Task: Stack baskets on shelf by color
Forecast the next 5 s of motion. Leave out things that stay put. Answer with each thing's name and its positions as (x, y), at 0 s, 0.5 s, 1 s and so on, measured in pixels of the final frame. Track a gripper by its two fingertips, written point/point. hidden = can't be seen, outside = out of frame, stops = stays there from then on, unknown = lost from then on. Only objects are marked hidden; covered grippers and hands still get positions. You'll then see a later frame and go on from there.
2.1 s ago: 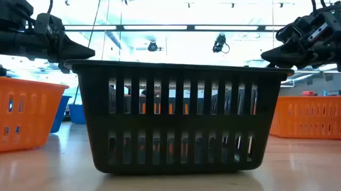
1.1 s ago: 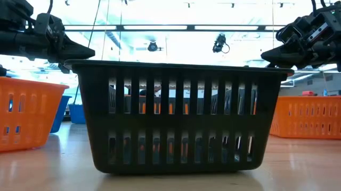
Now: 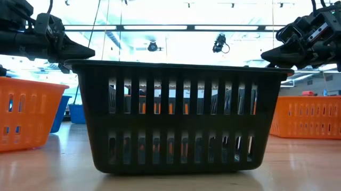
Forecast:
robot's left gripper: (96, 55)/(95, 54) outside outside outside outside outside outside outside outside outside outside
robot's right gripper: (261, 57)/(261, 58) (261, 57)/(261, 58) (257, 49)/(257, 50) (241, 17)/(241, 18) (229, 8)/(229, 9) outside outside (243, 26)/(247, 30) (278, 60)/(287, 63) (304, 88)/(305, 89) (277, 88)/(285, 89)

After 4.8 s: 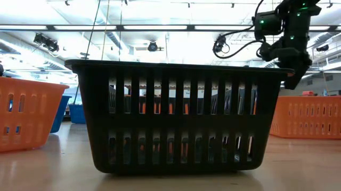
blue slotted basket: hidden hidden hidden hidden hidden (256, 55) (241, 55) (222, 55) (220, 60) (222, 67) (223, 68)
robot's right gripper: (288, 89)/(293, 89) (280, 97)/(291, 97) (271, 106)/(283, 107) (276, 117)/(282, 117) (290, 97)/(290, 97) (267, 56)/(267, 56) (227, 35)/(227, 36) (234, 53)/(234, 53) (231, 52)/(230, 52) (232, 52)/(231, 53) (233, 39)/(234, 41)

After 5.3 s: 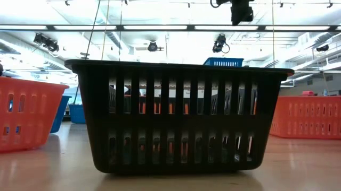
orange slotted basket: (164, 122) (164, 122) (164, 122) (164, 122) (164, 122) (164, 88) (171, 37) (176, 29) (179, 42) (185, 52) (186, 57)
robot's left gripper: outside outside (134, 52)/(113, 48) (141, 83)/(112, 85) (133, 110)/(105, 113) (131, 99)/(129, 99) (160, 18)/(160, 18) (178, 24)/(178, 24) (178, 43)/(178, 42) (187, 55)/(187, 55) (188, 58)/(189, 58)
robot's right gripper: (234, 21)/(235, 26) outside/(251, 5) outside outside outside outside outside outside outside outside outside

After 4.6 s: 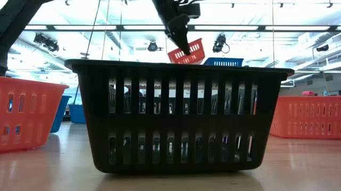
orange slotted basket: (187, 54) (186, 59) (184, 63) (183, 67) stops
robot's left gripper: (188, 55)/(189, 55) (189, 57)/(190, 57) (185, 58)/(187, 58) (182, 54)/(184, 53) (177, 17)/(180, 12) outside outside outside outside outside outside
robot's right gripper: outside outside outside outside outside/(244, 3) (222, 39)/(225, 43) (216, 52)/(220, 54) (215, 55)/(220, 58) (216, 57)/(221, 59) (219, 52)/(222, 54) (219, 20)/(221, 26)

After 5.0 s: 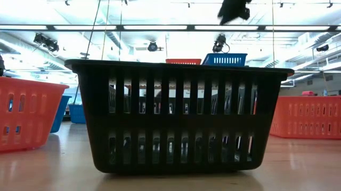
black slotted basket: (178, 116) (178, 116) (178, 116) (178, 116) (178, 116) (178, 116) (178, 116) (178, 116) (178, 116) (178, 116) (190, 115)
robot's left gripper: outside outside outside outside outside (125, 12)/(128, 7) outside outside outside (188, 46)/outside (203, 119)/(213, 115)
robot's right gripper: (219, 20)/(221, 26) (234, 35)/(233, 41) (230, 55)/(230, 57) (225, 59)/(227, 61) (223, 58)/(225, 60) (221, 17)/(223, 22) outside outside outside outside outside

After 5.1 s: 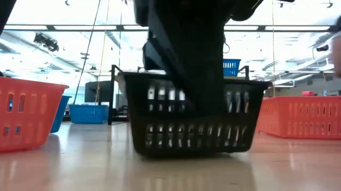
black slotted basket: (193, 115) (180, 36) (167, 4) (143, 14) (146, 42) (146, 57) (145, 64) (144, 68) stops
robot's left gripper: (211, 115)/(213, 114) outside outside (147, 1)/(147, 0) (148, 39)/(148, 38) (146, 57)/(146, 57) (142, 60)/(142, 59) (138, 47)/(137, 46) outside outside outside
robot's right gripper: outside outside outside/(266, 2) outside/(261, 6) outside/(258, 4) outside/(258, 4) outside/(258, 4) outside/(261, 3) outside/(277, 7) outside/(284, 16) (323, 55)/(299, 68)

